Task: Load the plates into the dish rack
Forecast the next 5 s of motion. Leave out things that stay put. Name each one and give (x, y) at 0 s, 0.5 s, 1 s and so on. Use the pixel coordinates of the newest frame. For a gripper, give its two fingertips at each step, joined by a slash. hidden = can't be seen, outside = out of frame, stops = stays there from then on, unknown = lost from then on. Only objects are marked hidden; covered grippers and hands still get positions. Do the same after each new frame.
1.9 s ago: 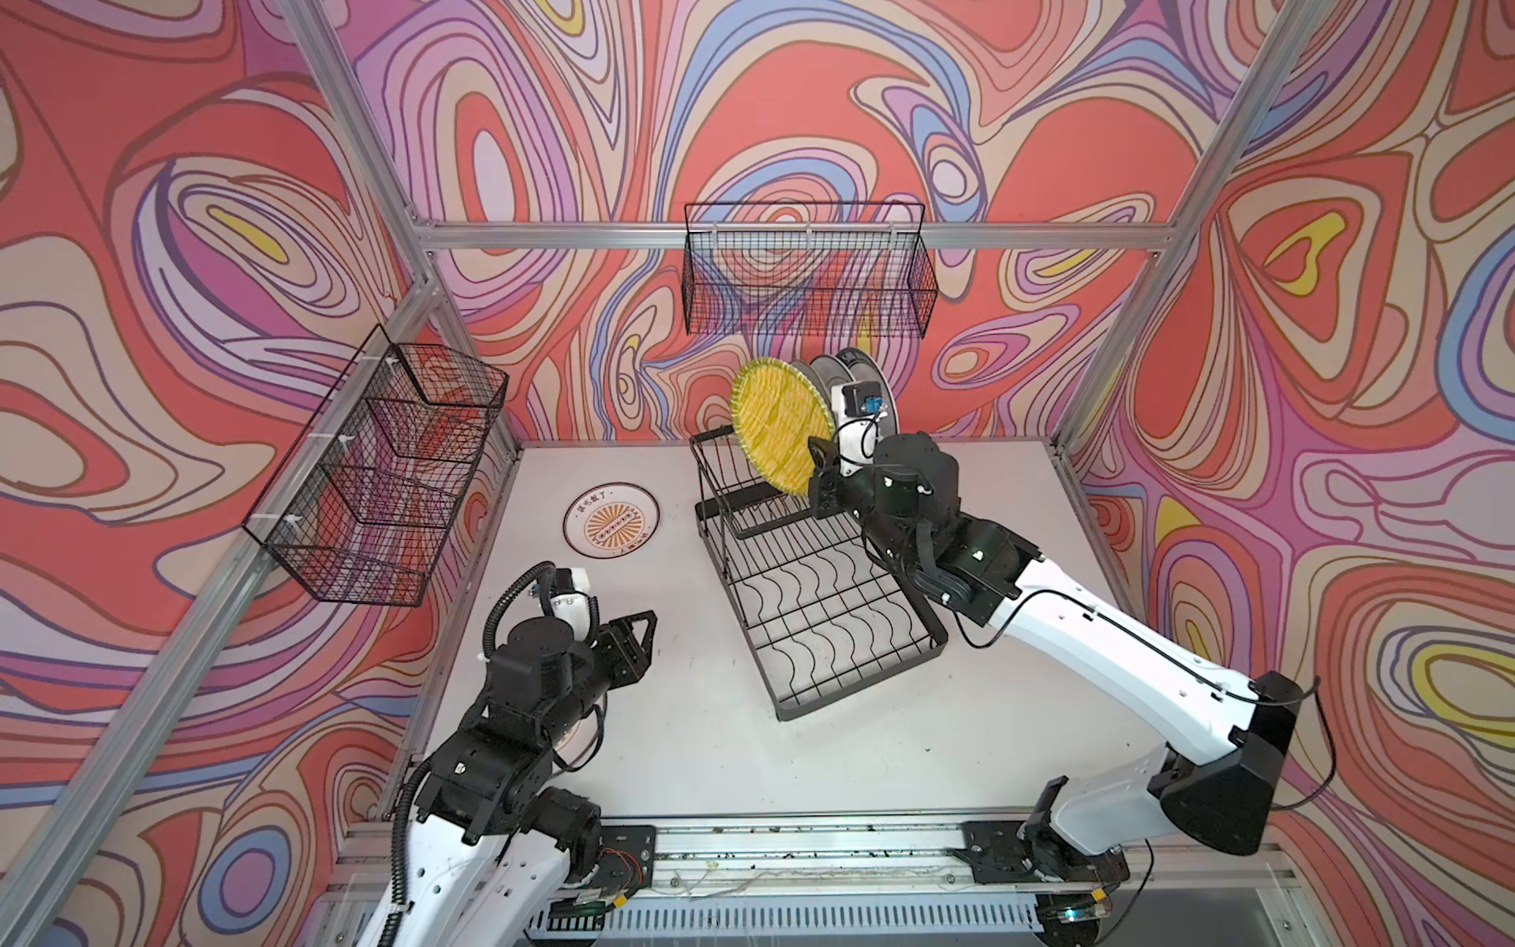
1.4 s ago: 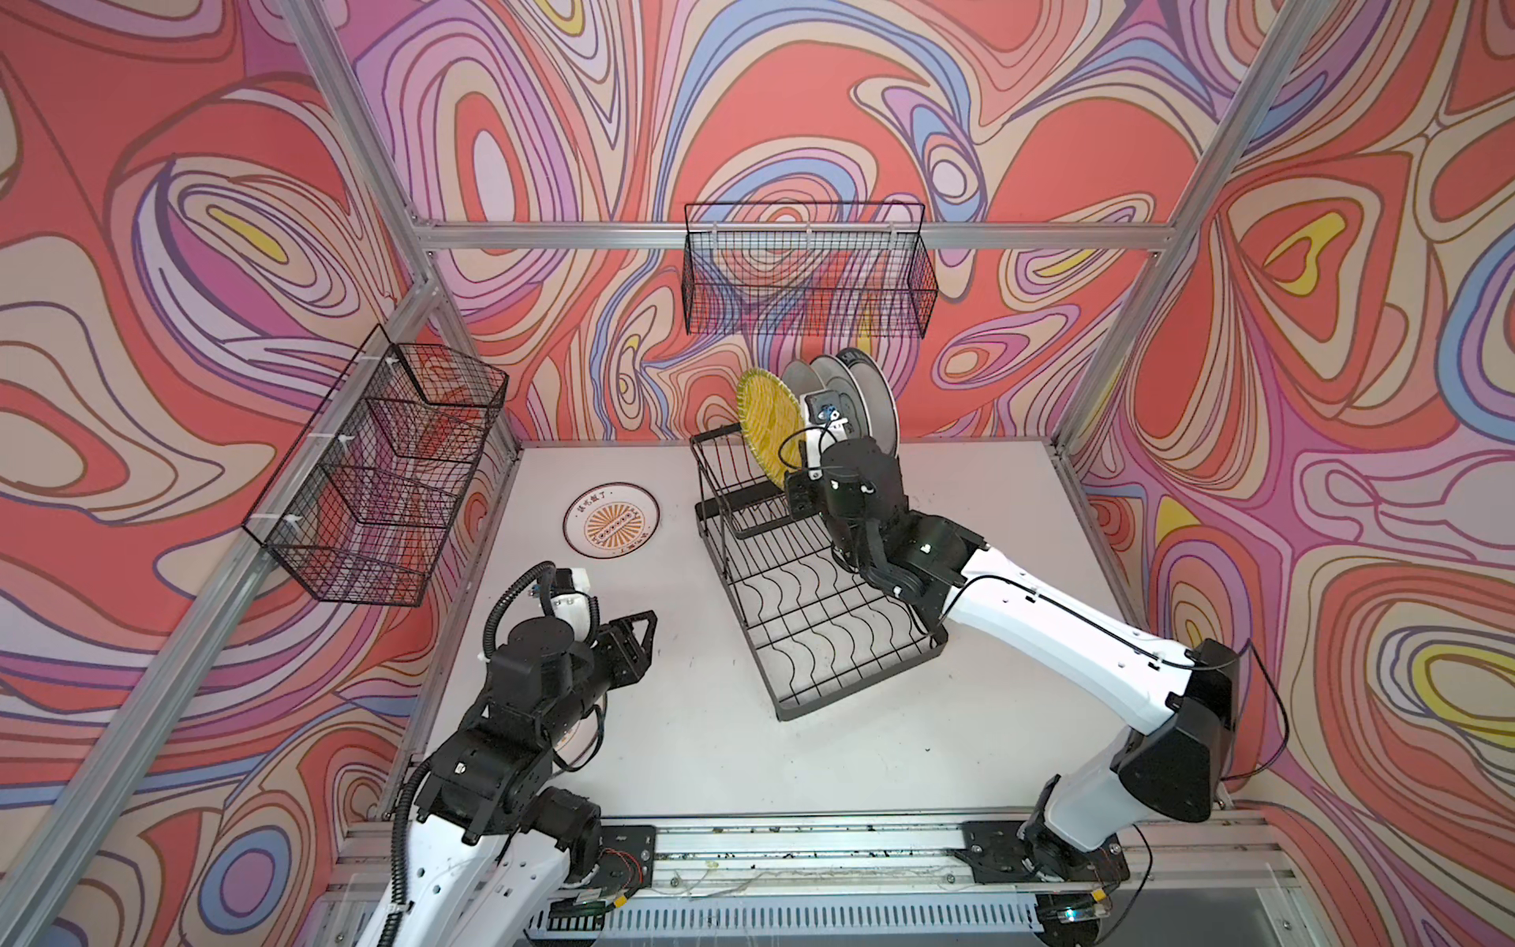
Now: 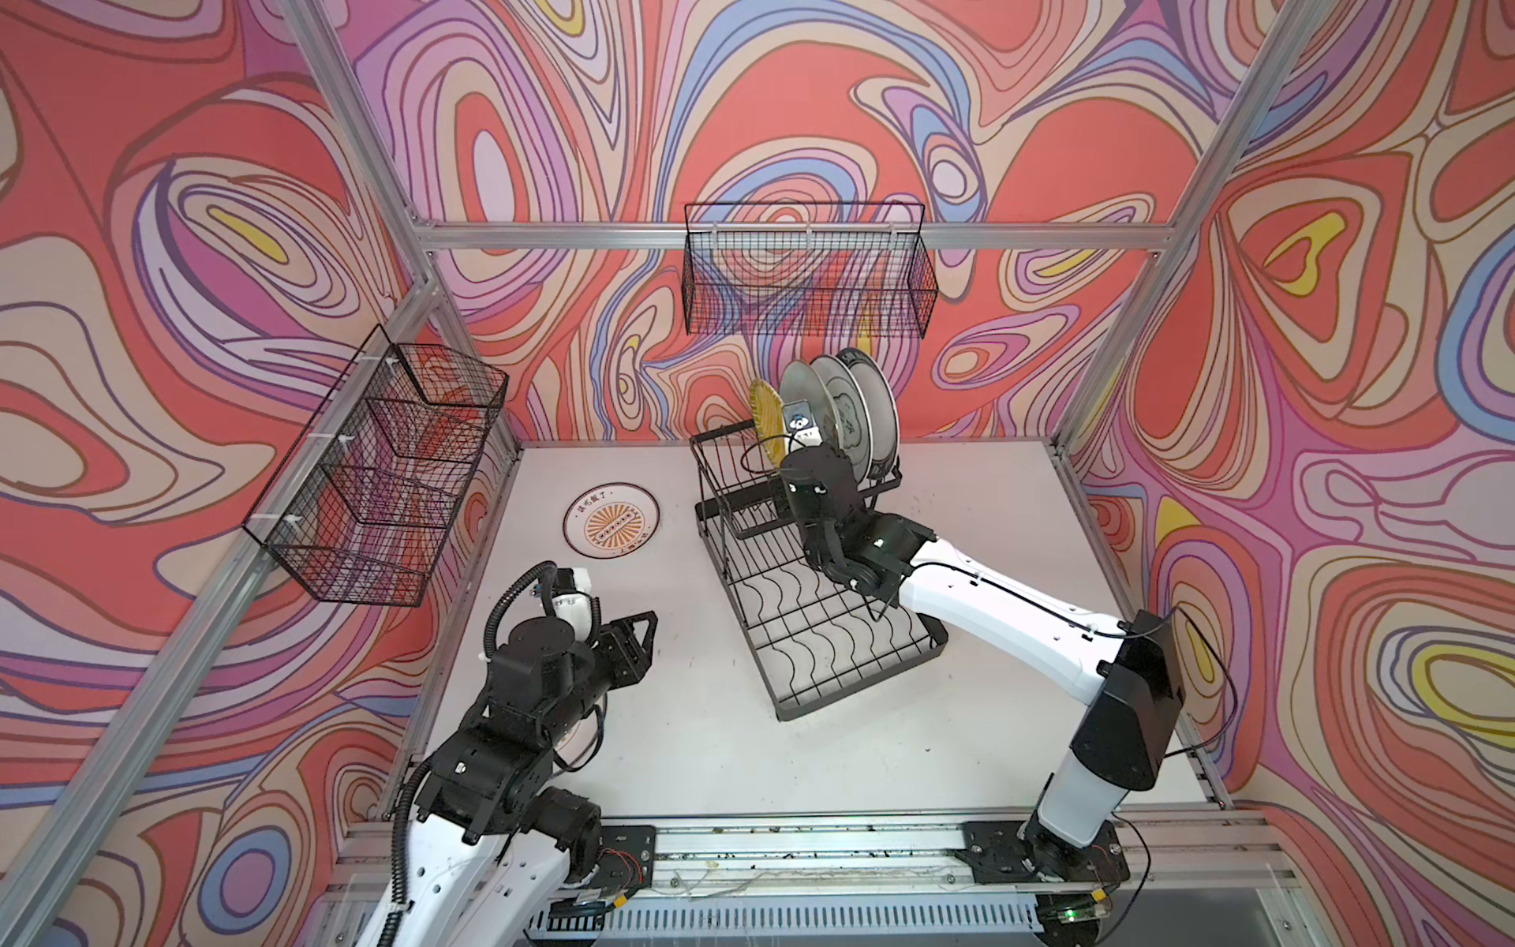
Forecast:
robot's left gripper: (631, 623)/(655, 616) (630, 624)/(655, 616) (629, 625)/(654, 617) (628, 626)/(653, 619) (629, 627)/(656, 618) (638, 631)/(666, 621) (641, 627)/(672, 611) (648, 604)/(675, 584) (635, 578)/(655, 554) (633, 561)/(647, 538) (628, 561)/(635, 537)
robot's right gripper: (802, 448)/(803, 448) (801, 452)/(802, 452) (798, 456)/(799, 456) (786, 452)/(807, 448) (789, 434)/(816, 428) (820, 443)/(861, 433) (941, 478)/(984, 483) (980, 516)/(1012, 532) stops

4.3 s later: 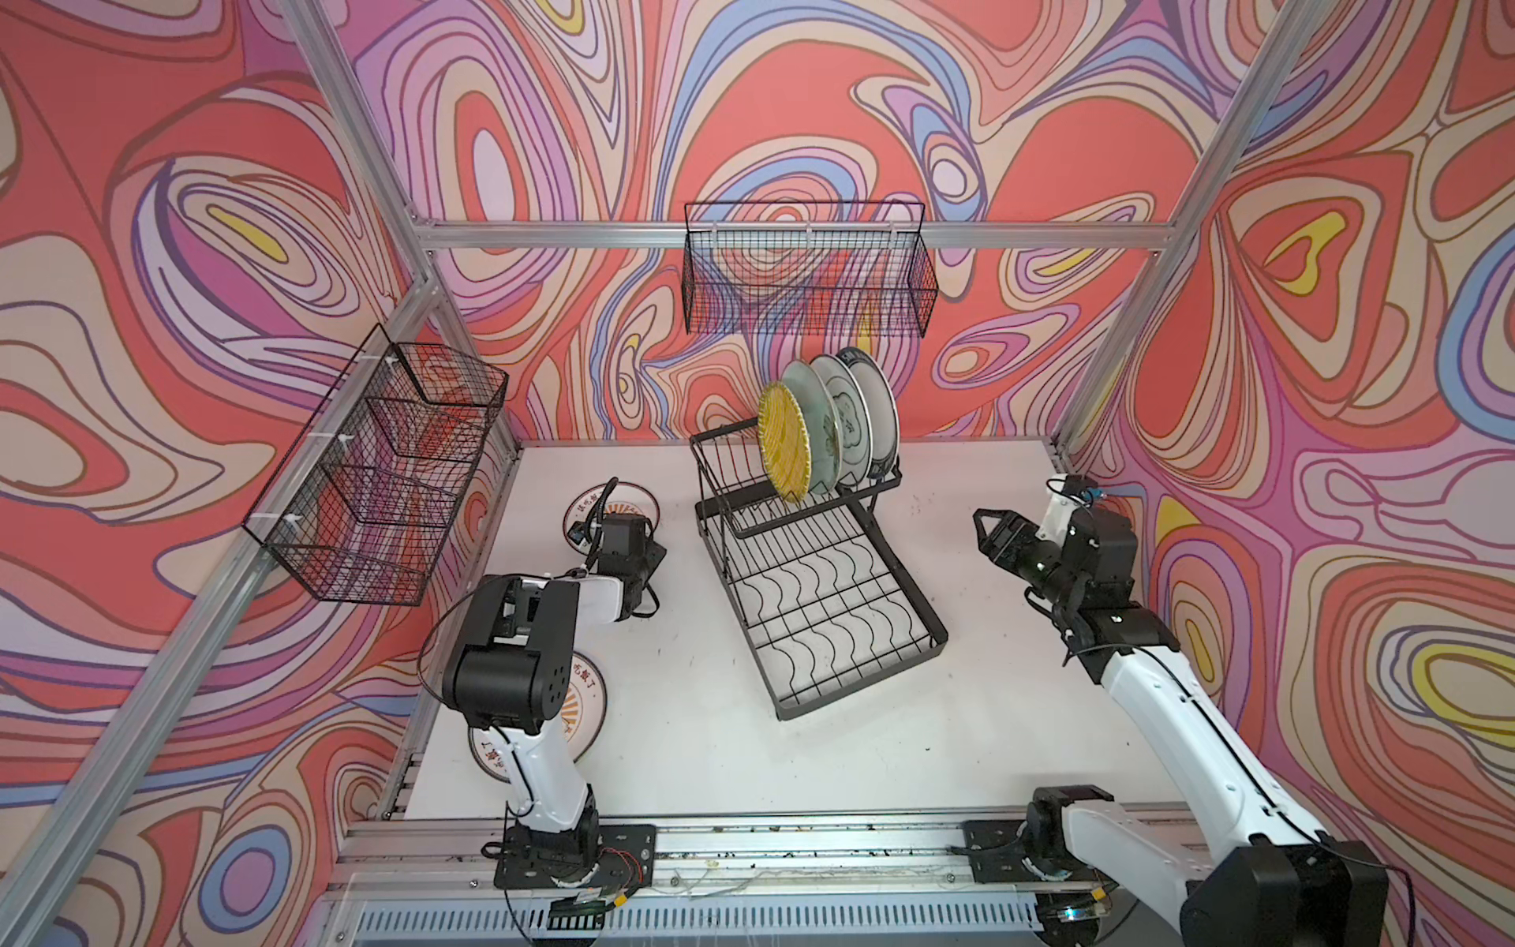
white plate with orange sunburst: (611, 521) (611, 521) (611, 521) (611, 521) (612, 520) (625, 516) (642, 532) stops
robot's left gripper: (633, 567)/(650, 543) (631, 560)/(641, 537) (626, 561)/(631, 537) (624, 556)/(627, 540) (624, 556)/(626, 547) (623, 560)/(624, 554) (631, 576)/(633, 571) (627, 584)/(632, 570) (626, 575)/(631, 560) (627, 562)/(628, 559) (615, 560)/(616, 558)

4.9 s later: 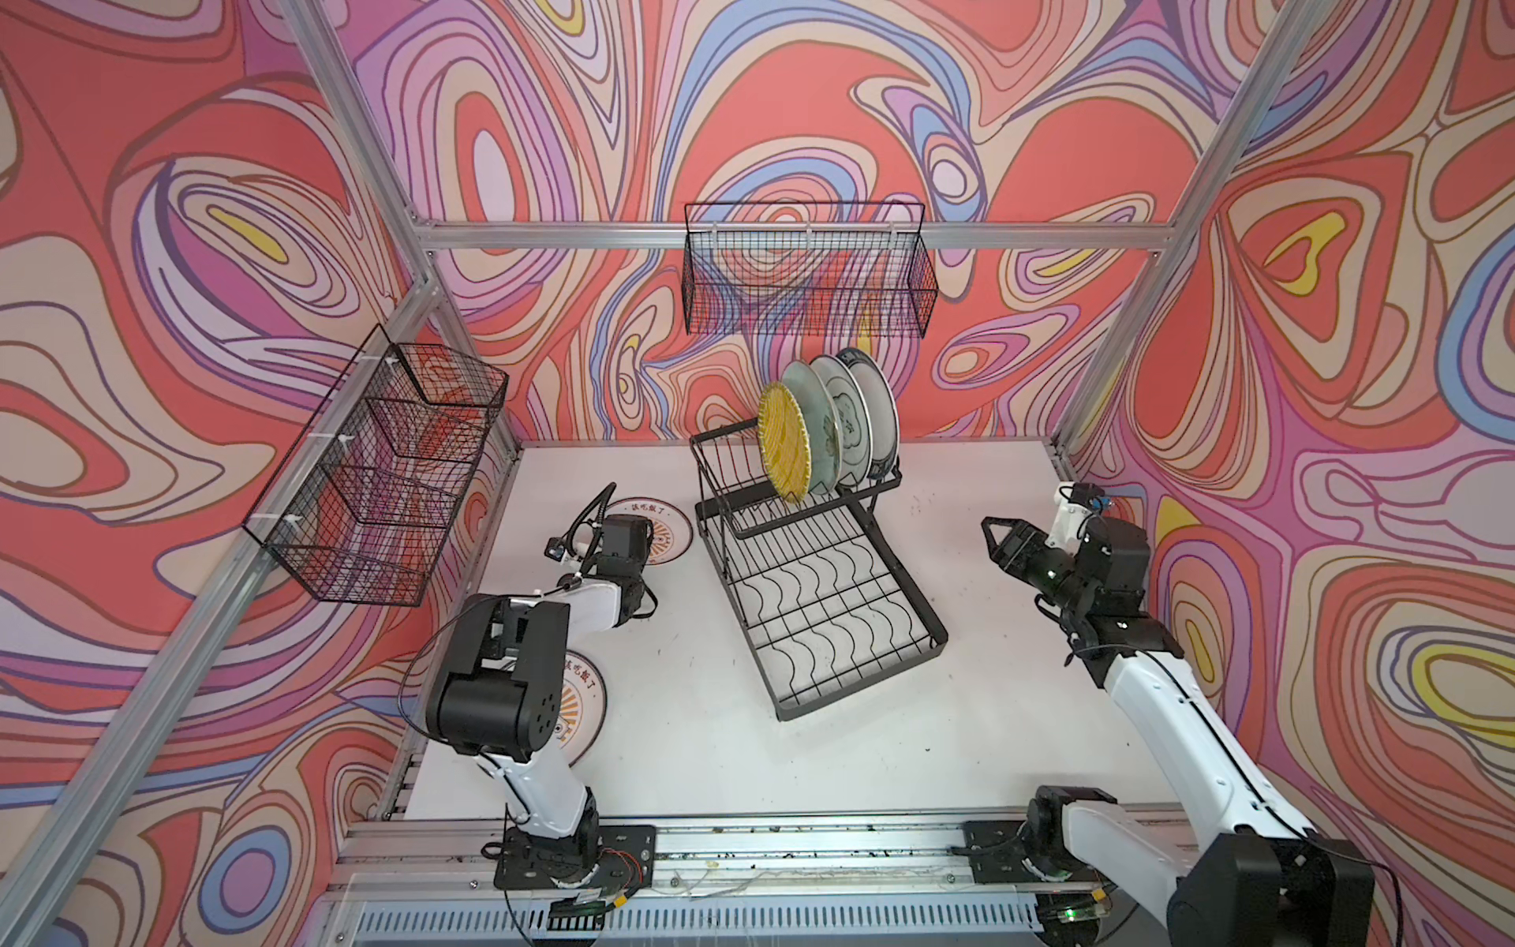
white plate with orange sunburst: (646, 533) (632, 545) (629, 557) (626, 570) (627, 578) (633, 584) (651, 591) (673, 601) (697, 613) (736, 625) (773, 628)
robot's left gripper: (618, 559)/(619, 557) (603, 564)/(604, 563) (595, 570)/(596, 569) (591, 576)/(593, 574) (589, 583)/(591, 582) (591, 594)/(593, 593) (603, 597)/(605, 596) (622, 606)/(624, 605) (643, 616)/(645, 615) (680, 629)/(682, 629) (721, 614)/(722, 613)
robot's right gripper: (986, 521)/(1008, 533) (984, 521)/(1006, 533) (984, 521)/(1005, 532) (984, 521)/(1004, 532) (983, 521)/(1003, 532) (983, 521)/(1003, 532) (982, 521)/(1002, 532) (982, 521)/(1001, 532) (981, 521)/(1000, 533) (968, 523)/(984, 533) (944, 549)/(955, 559)

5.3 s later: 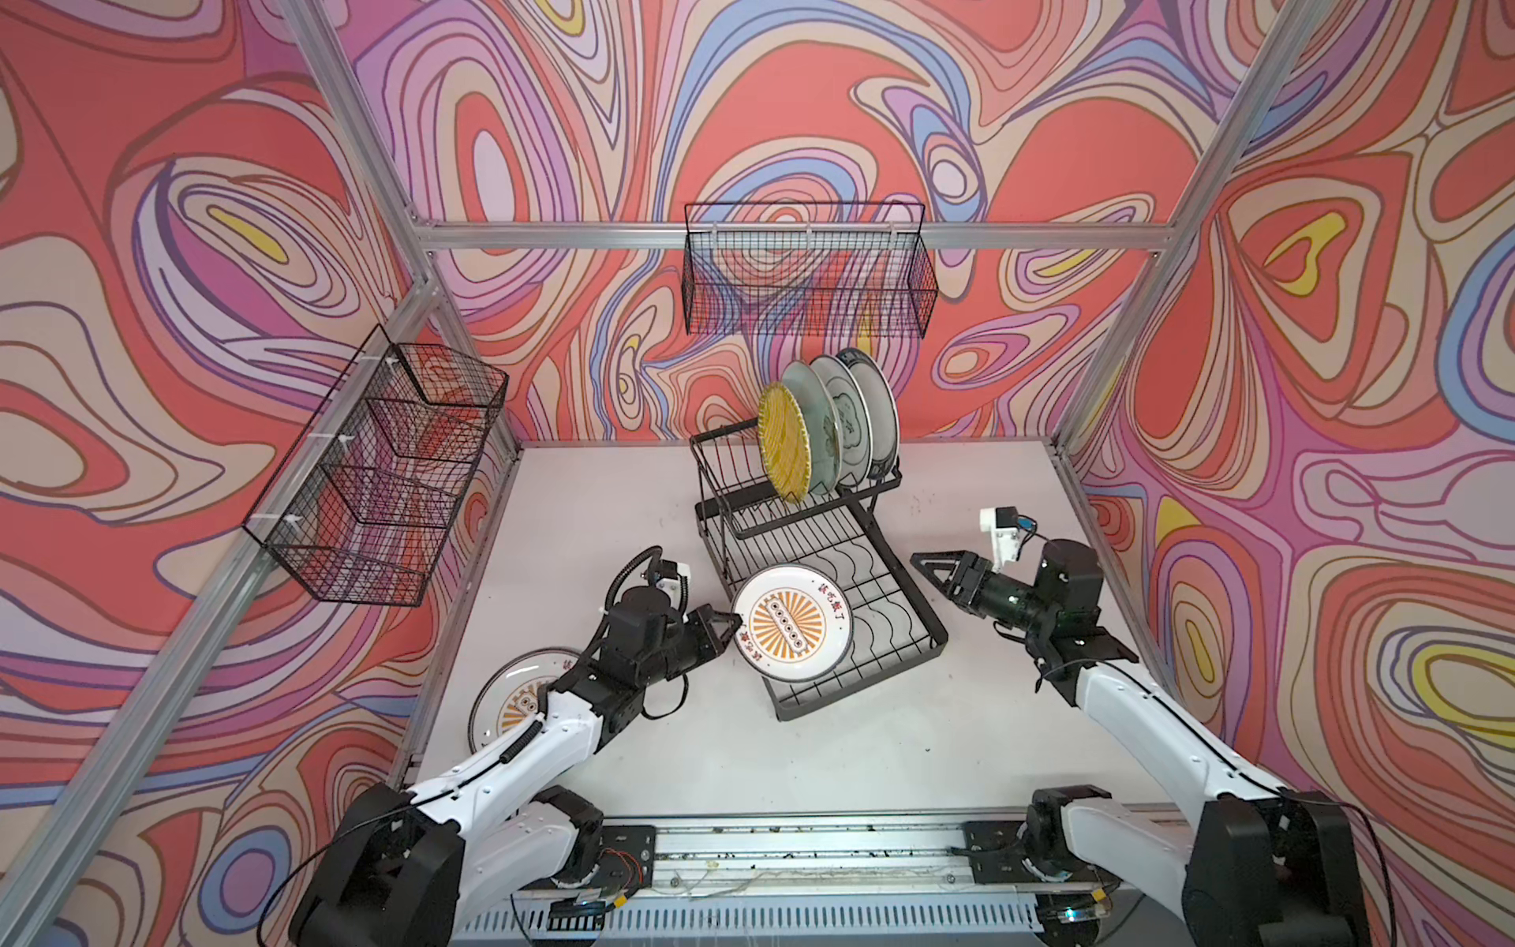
white plate with orange sunburst: (793, 623) (796, 609) (799, 604) (800, 601) (800, 599) (805, 608) (807, 612) (802, 531) (775, 470) (749, 438) (740, 430)
robot's left gripper: (738, 620)/(739, 619) (742, 609)/(743, 609) (745, 607)/(746, 606) (747, 602)/(748, 602) (747, 601)/(748, 601) (734, 602)/(748, 597) (690, 610)/(709, 607) stops
robot's right gripper: (912, 558)/(923, 567) (854, 584)/(865, 592) (833, 591)/(840, 595) (828, 588)/(830, 590) (830, 588)/(830, 588) (837, 595)/(837, 595) (839, 596)/(839, 596) (843, 512)/(843, 512) (814, 459)/(815, 458) (778, 435)/(779, 434) (771, 432)/(772, 432)

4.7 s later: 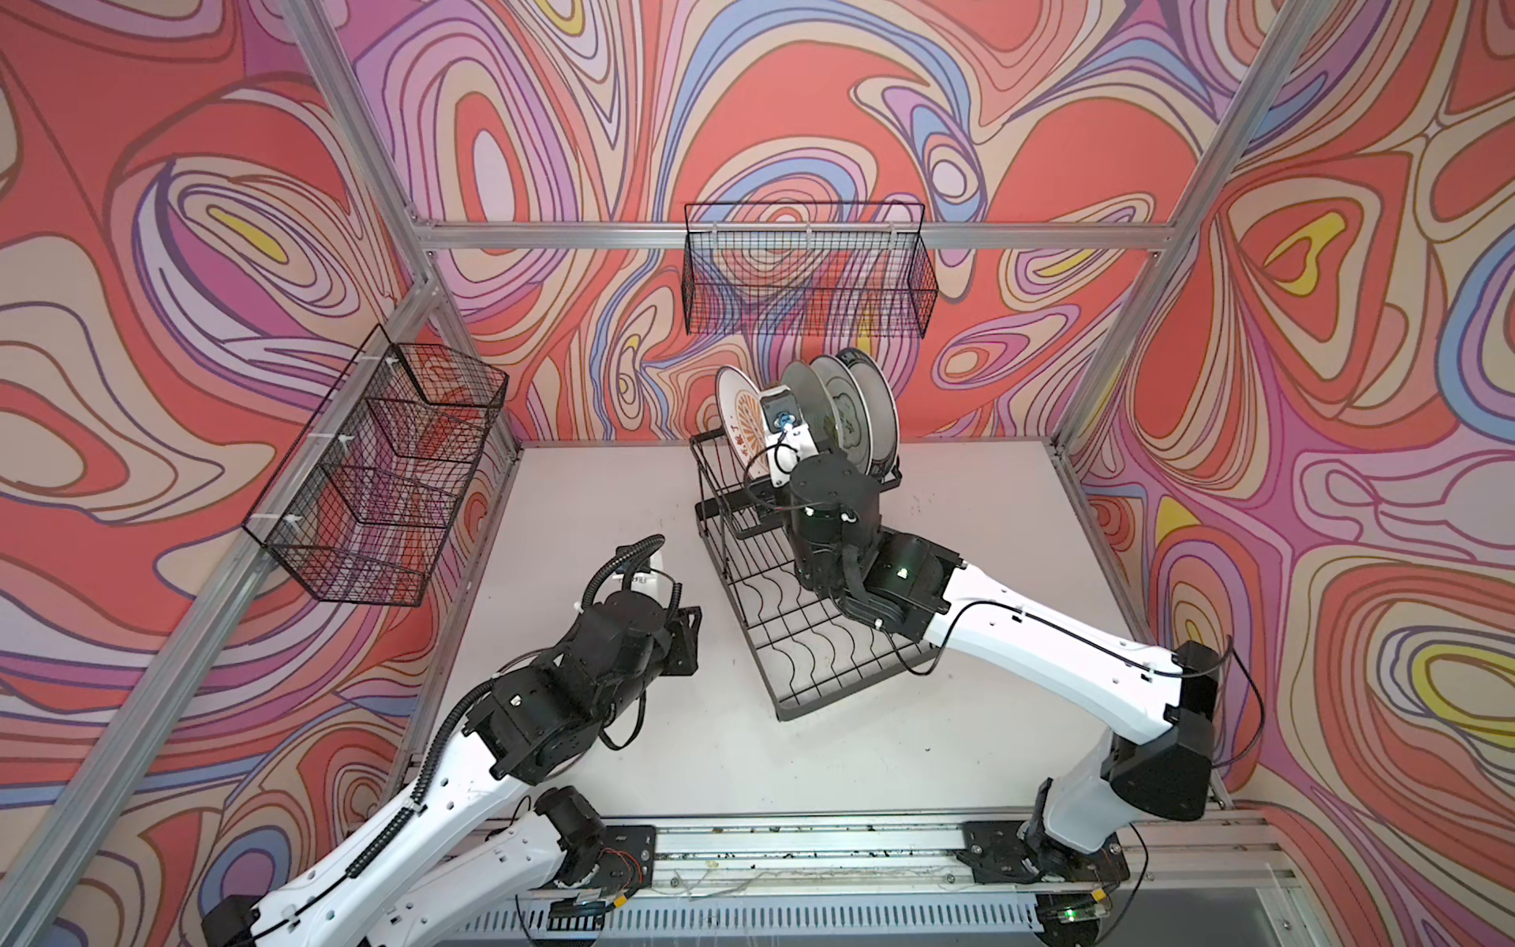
robot's left gripper: (679, 612)/(700, 611) (683, 616)/(703, 616) (681, 616)/(702, 615) (681, 616)/(702, 615) (681, 616)/(702, 615) (681, 615)/(702, 615) (681, 616)/(703, 616) (683, 616)/(705, 616) (683, 617)/(707, 617) (674, 618)/(700, 617) (589, 677)/(620, 661)
robot's right gripper: (777, 430)/(779, 430) (763, 435)/(764, 435) (765, 437)/(766, 437) (769, 438)/(770, 438) (764, 444)/(765, 444) (764, 444)/(765, 444) (764, 441)/(768, 440) (753, 444)/(778, 435) (765, 423)/(799, 411) (768, 447)/(803, 431) (804, 478)/(839, 459)

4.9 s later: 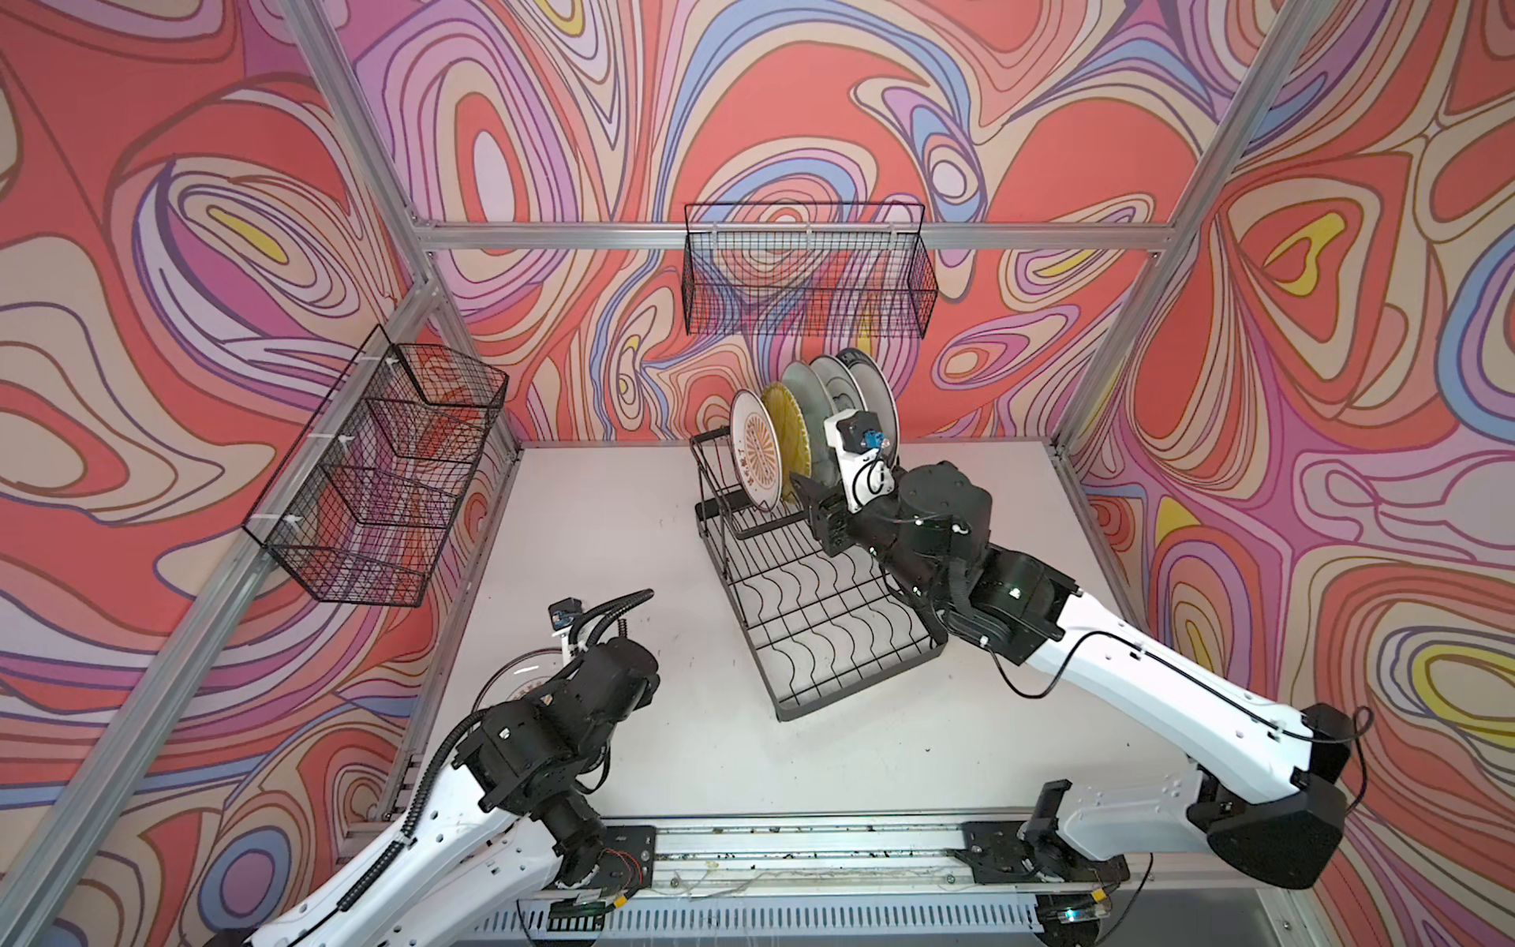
white plate with orange sunburst: (537, 715) (537, 715) (537, 715) (537, 715) (557, 713) (578, 701) (603, 679) (621, 648) (632, 618) (637, 595) (637, 583)
robot's left gripper: (603, 664)/(634, 651) (589, 708)/(613, 687) (598, 692)/(621, 673) (593, 691)/(616, 671) (598, 679)/(620, 660) (616, 659)/(637, 644) (632, 631)/(652, 618) (640, 601)/(658, 589) (638, 577)/(656, 564) (639, 556)/(657, 543) (631, 539)/(648, 525)
robot's right gripper: (792, 474)/(827, 456) (833, 510)/(868, 490) (840, 528)/(875, 509) (851, 529)/(887, 510) (863, 527)/(900, 509) (867, 525)/(905, 509) (872, 525)/(911, 508) (877, 522)/(917, 507) (882, 520)/(923, 505) (890, 524)/(932, 509) (897, 525)/(939, 511)

